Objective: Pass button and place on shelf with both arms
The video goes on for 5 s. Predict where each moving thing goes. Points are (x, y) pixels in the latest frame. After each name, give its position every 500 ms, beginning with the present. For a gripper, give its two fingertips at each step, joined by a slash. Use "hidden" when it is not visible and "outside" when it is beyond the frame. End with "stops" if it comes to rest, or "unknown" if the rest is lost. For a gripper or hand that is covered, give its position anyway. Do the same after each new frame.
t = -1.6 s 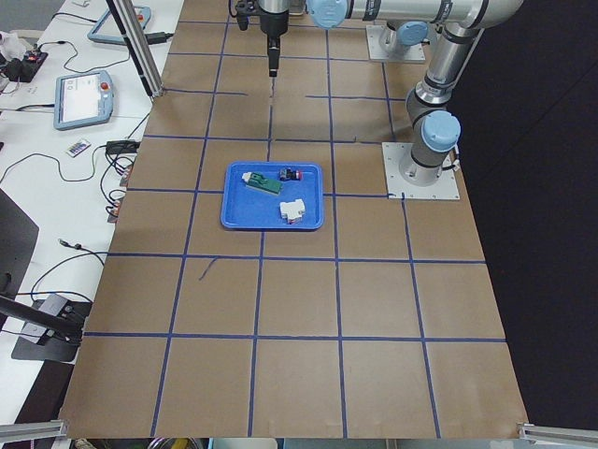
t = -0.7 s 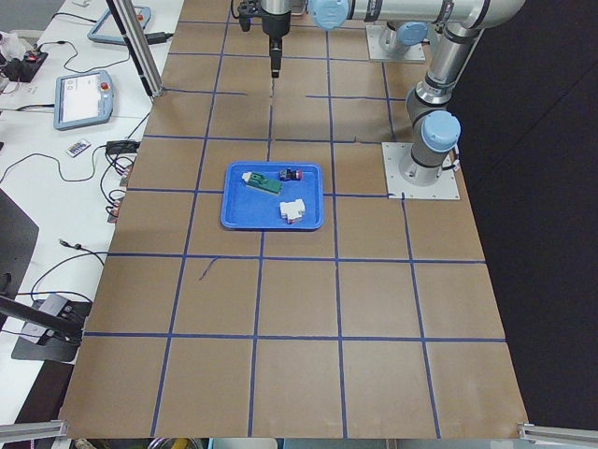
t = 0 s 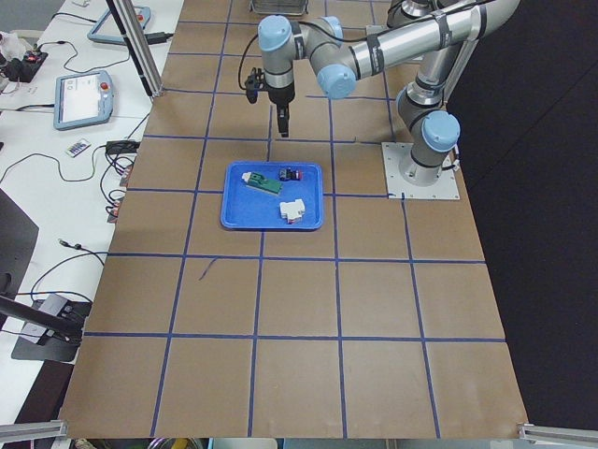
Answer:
black push button with red cap: (291, 174) (291, 174) (291, 174) (291, 174) (291, 174) (290, 173) (287, 169) (286, 145) (289, 104) (298, 70) (300, 53)
robot's left gripper: (286, 138)/(286, 118) (290, 172)/(292, 152) (291, 186)/(293, 166) (292, 189)/(293, 169) (296, 189)/(296, 169) (297, 187)/(297, 173) (293, 181)/(293, 174) (291, 156)/(291, 149) (293, 105)/(295, 98) (303, 74)/(306, 67) (301, 61)/(307, 57)

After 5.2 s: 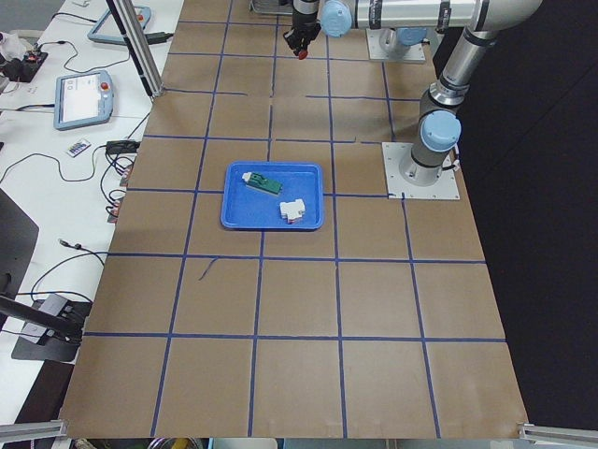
black push button with red cap: (298, 49) (299, 45) (300, 41) (299, 39) stops
robot's left gripper: (297, 57)/(304, 54) (295, 50)/(303, 48) (298, 48)/(306, 45) (297, 46)/(305, 44) stops
robot's right gripper: outside outside outside outside/(295, 3) (285, 12)/(295, 20) (286, 17)/(294, 28) (290, 19)/(294, 32) (295, 24)/(297, 36) (296, 24)/(297, 37) (299, 27)/(300, 37) (300, 29)/(301, 36)

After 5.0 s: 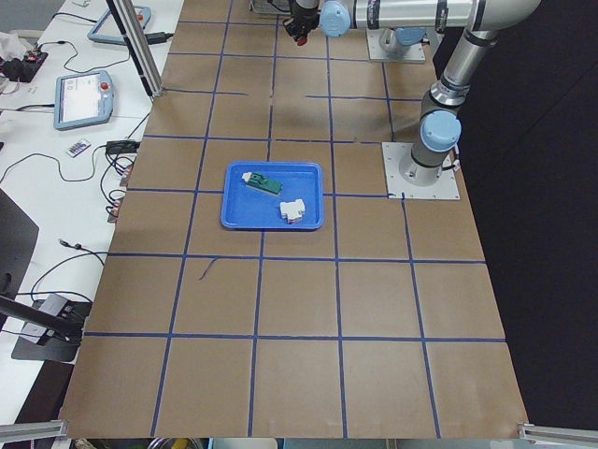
robot's left gripper: (296, 43)/(304, 40) (295, 42)/(303, 39) (292, 42)/(304, 38) (287, 40)/(309, 33) (285, 41)/(307, 33) (289, 53)/(309, 41) (290, 68)/(304, 52) (287, 71)/(296, 53) (293, 79)/(296, 61) (288, 80)/(291, 63) (279, 73)/(282, 54)
robot's right gripper: (300, 29)/(301, 36) (300, 28)/(300, 34) (300, 26)/(300, 31) (296, 22)/(297, 27) (284, 5)/(284, 8) outside outside outside outside outside outside

